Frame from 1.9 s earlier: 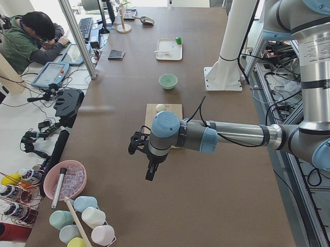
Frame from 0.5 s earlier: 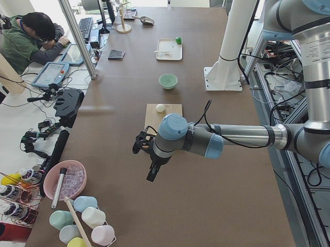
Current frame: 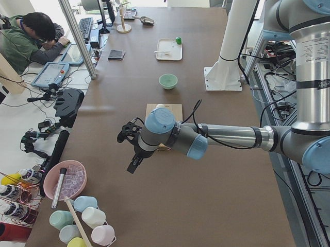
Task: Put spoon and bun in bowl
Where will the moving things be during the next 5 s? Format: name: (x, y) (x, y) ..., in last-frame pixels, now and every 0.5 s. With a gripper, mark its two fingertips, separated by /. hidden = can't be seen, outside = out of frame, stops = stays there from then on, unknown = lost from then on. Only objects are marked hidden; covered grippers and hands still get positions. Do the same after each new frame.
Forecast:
white spoon: (163, 52) (163, 52) (163, 52) (163, 52) (163, 52) (164, 55) (165, 61) (167, 67) (167, 71) (166, 75) (165, 79)
robot's left gripper: (130, 170)/(141, 154) (131, 163)/(143, 148) (134, 159)/(146, 144) (135, 159)/(147, 144) (136, 160)/(148, 145) (138, 161)/(150, 146) (139, 162)/(150, 147) (139, 162)/(151, 147) (140, 161)/(151, 146) (140, 160)/(152, 145) (142, 145)/(152, 131)
robot's right gripper: (162, 2)/outside (160, 5)/(158, 3) (155, 26)/(154, 22) (158, 49)/(158, 44) (160, 55)/(160, 51) (160, 54)/(160, 53) (159, 56)/(159, 55) (163, 64)/(164, 63) (164, 74)/(165, 73) (162, 75)/(166, 71) (158, 66)/(162, 60)

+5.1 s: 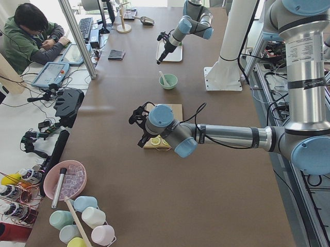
white bun: hidden hidden hidden hidden (160, 104) (159, 91) (162, 82) (169, 82) (172, 81) stops
robot's left gripper: (143, 141)/(153, 127) (145, 126)/(154, 114) (151, 113)/(159, 103) (156, 111)/(162, 103) (157, 107)/(159, 105) (157, 94)/(158, 92) (161, 78)/(161, 77) (166, 75)/(169, 69) (163, 76)/(169, 65) (146, 89)/(152, 77) (136, 116)/(144, 103)
robot's right gripper: (156, 63)/(160, 57) (152, 44)/(154, 37) (153, 33)/(152, 28) (154, 32)/(152, 27) (154, 32)/(152, 27) (153, 32)/(152, 27) (153, 32)/(152, 27) (153, 32)/(152, 27) (153, 32)/(152, 27) (152, 25)/(151, 20) (154, 11)/(152, 6)

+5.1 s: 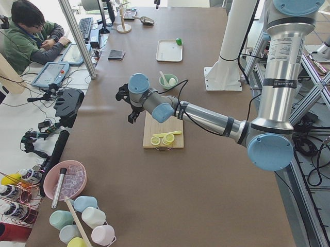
robot's left gripper: (134, 121)/(143, 108) (137, 155)/(146, 140) (153, 184)/(160, 166) (158, 192)/(165, 174) stops
robot's right gripper: (155, 9)/(153, 4) (160, 1)/outside (165, 3)/outside (166, 5)/(164, 0) (166, 6)/(164, 2) (166, 7)/(164, 3) (166, 8)/(164, 4) stops

